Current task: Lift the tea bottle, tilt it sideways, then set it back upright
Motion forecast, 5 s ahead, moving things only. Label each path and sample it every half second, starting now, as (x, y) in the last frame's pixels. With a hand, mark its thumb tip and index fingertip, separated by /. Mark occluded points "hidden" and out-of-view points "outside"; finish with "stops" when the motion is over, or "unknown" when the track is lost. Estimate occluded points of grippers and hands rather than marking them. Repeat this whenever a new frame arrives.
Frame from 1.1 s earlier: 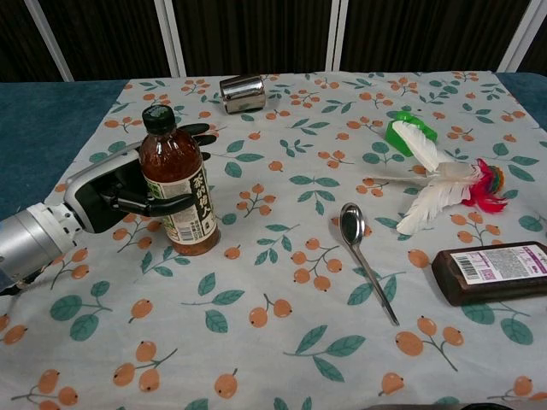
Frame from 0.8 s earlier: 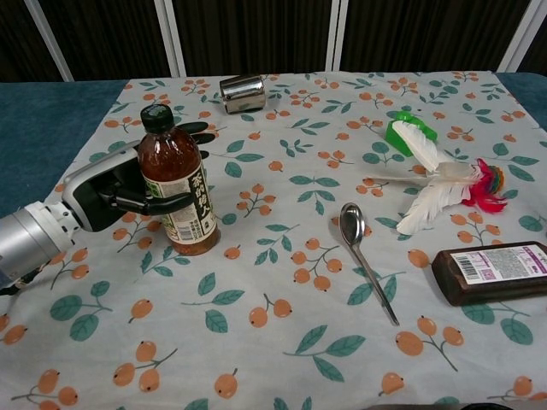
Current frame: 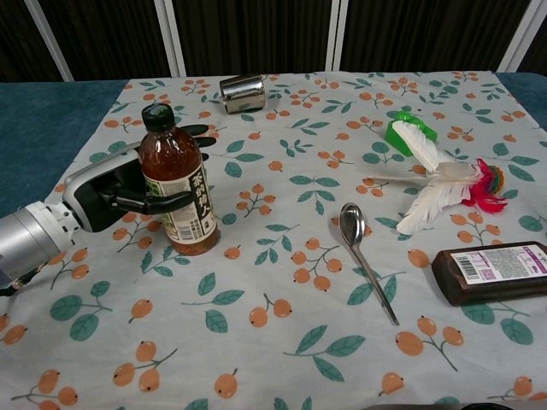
tea bottle with dark cap: (179, 183) (184, 181) (186, 161) (194, 94) (204, 81) (213, 74) (204, 56) (195, 85) (196, 112) (211, 83) (196, 32)
black and silver robot hand: (192, 197)/(209, 128) (200, 195)/(221, 139) (205, 173)/(227, 139) (210, 121)/(238, 73) (216, 116)/(242, 54) (233, 126)/(246, 60) outside (198, 69)/(236, 38) (200, 144)/(238, 94) (209, 147)/(243, 94) outside

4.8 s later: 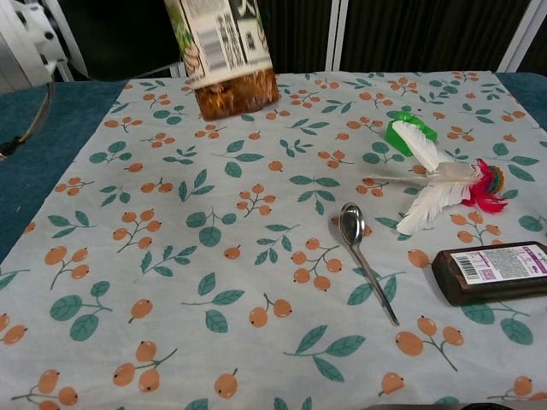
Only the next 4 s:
tea bottle with dark cap: (224, 36) (154, 27) (160, 106) (193, 150) (197, 163) (172, 178) (159, 179) stops
black and silver robot hand: outside outside (173, 95)/(223, 66) (213, 167)/(238, 132) (217, 179)/(238, 142) (191, 198)/(215, 140) (132, 211)/(147, 126) (25, 160)/(56, 62) outside

